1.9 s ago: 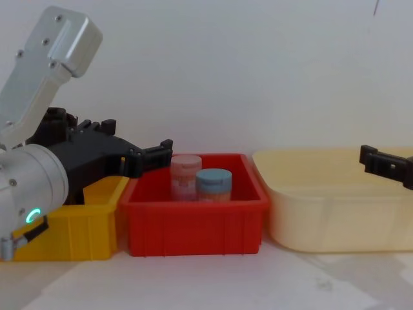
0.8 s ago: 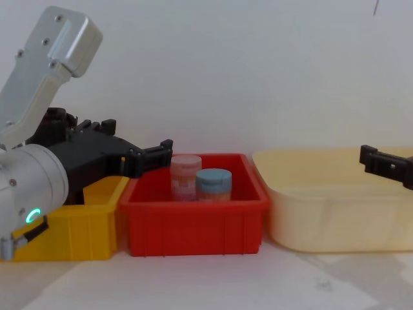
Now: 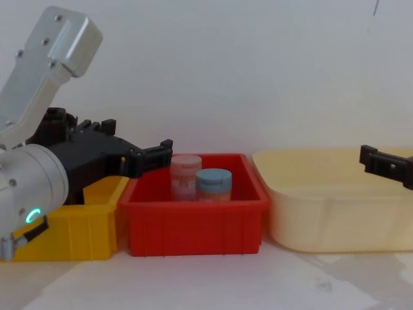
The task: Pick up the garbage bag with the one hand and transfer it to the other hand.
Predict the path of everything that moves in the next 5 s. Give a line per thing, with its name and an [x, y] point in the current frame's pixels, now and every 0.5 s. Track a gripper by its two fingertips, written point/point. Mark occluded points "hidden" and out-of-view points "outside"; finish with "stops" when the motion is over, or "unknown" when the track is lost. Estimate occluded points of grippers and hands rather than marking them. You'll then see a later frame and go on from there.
left gripper: [169, 152]/[111, 129] [169, 152]/[111, 129] [155, 124]/[103, 106] [142, 96]/[95, 83] [124, 77]/[83, 67] [90, 92]/[51, 83] [56, 107]/[19, 99] [49, 121]/[6, 108] [84, 139]/[39, 134] [97, 150]/[54, 145] [99, 152]/[56, 147]
right gripper: [363, 156]/[412, 138] [363, 156]/[412, 138] [313, 126]/[358, 113] [264, 97]/[303, 89] [222, 74]/[256, 70] [208, 78]/[240, 74] [195, 82]/[224, 77] [188, 88]/[216, 83] [190, 96]/[217, 91] [187, 100]/[214, 95] [188, 124]/[214, 117]

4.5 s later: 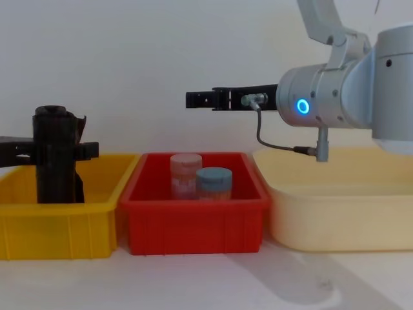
black garbage bag roll: [56, 180] [57, 180] [58, 181] [58, 181] [58, 181] [58, 181] [58, 181] [58, 181] [59, 182] [59, 183] [68, 148]
toothpick jar with blue lid: [214, 199] [214, 199] [214, 199] [214, 199] [214, 199] [213, 199] [210, 200] [208, 200] [208, 200] [208, 200] [218, 150]
left gripper: [97, 150]/[54, 145] [99, 152]/[56, 147] [101, 154]/[58, 149] [101, 154]/[59, 150] [101, 154]/[59, 150] [101, 154]/[59, 150] [101, 154]/[59, 150] [97, 154]/[63, 150] [92, 153]/[70, 150] [91, 153]/[72, 150] [102, 121]/[82, 118]
right gripper: [187, 100]/[214, 95] [188, 124]/[214, 117] [188, 147]/[214, 139] [186, 161]/[213, 152] [183, 169]/[210, 161] [182, 175]/[207, 167] [185, 176]/[203, 170] [185, 176]/[203, 170] [185, 176]/[203, 170] [185, 176]/[203, 170] [198, 120]/[213, 116]

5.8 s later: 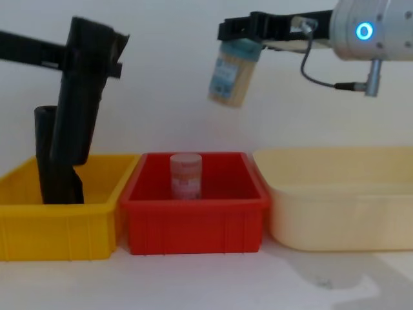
black garbage bag roll: [83, 91] [109, 52] [152, 34] [178, 30] [199, 28] [212, 27] stops
toothpick jar with blue lid: [234, 70] [285, 62] [328, 73] [325, 115] [311, 165] [302, 195] stops
left gripper: [120, 70]/[99, 67] [141, 31]/[122, 31] [178, 13]/[161, 14] [202, 7]/[186, 9] [223, 3]/[206, 6] [235, 0]/[219, 4] stops
right gripper: [219, 32]/[228, 28] [269, 26]/[277, 23] [312, 39]/[319, 37] [327, 45]/[344, 43] [334, 49]/[364, 45] [333, 47]/[372, 42] [303, 37]/[346, 32] [252, 39]/[295, 34] [216, 54]/[255, 49] [200, 57]/[236, 52] [191, 56]/[225, 51]

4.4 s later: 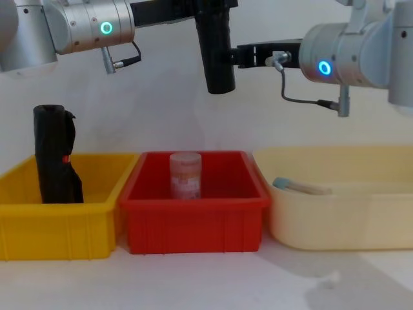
black garbage bag roll: [213, 27] [213, 27] [213, 27] [212, 27] [210, 27] [208, 27] [208, 27] [208, 27] [227, 24] [264, 23] [304, 13]
left gripper: [237, 0]/[220, 3] [237, 0]/[220, 3] [237, 0]/[220, 3] [237, 0]/[220, 3] [237, 0]/[220, 3] [236, 0]/[220, 3] [238, 0]/[218, 4] [241, 0]/[214, 5] [243, 0]/[211, 6] stops
right gripper: [202, 57]/[238, 52] [193, 56]/[227, 52] [184, 55]/[216, 51] [176, 54]/[205, 51] [179, 54]/[198, 51] [182, 53]/[195, 51] [182, 53]/[194, 51] [181, 53]/[194, 51] [202, 49]/[215, 47] [239, 49]/[250, 47] [278, 38]/[289, 36]

